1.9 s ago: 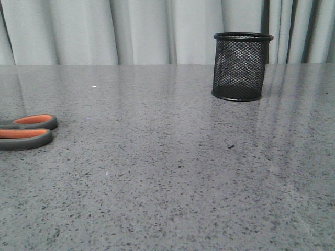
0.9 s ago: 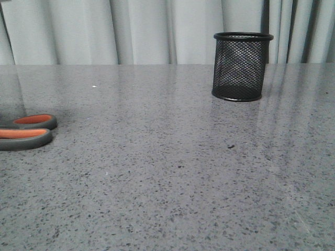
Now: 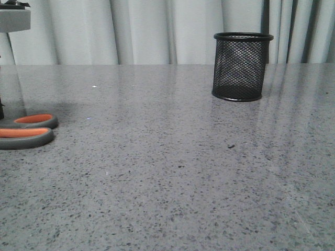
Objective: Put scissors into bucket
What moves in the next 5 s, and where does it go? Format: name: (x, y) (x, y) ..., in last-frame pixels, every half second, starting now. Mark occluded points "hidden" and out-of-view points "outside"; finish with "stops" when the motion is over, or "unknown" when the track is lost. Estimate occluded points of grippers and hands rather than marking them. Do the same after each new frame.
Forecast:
grey and orange scissors: (26, 132) (30, 126) hidden hidden hidden hidden hidden hidden hidden hidden (269, 16)

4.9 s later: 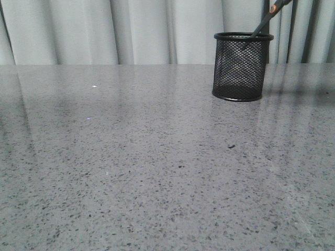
grey and orange scissors: (270, 15) (267, 24) (264, 32) stops

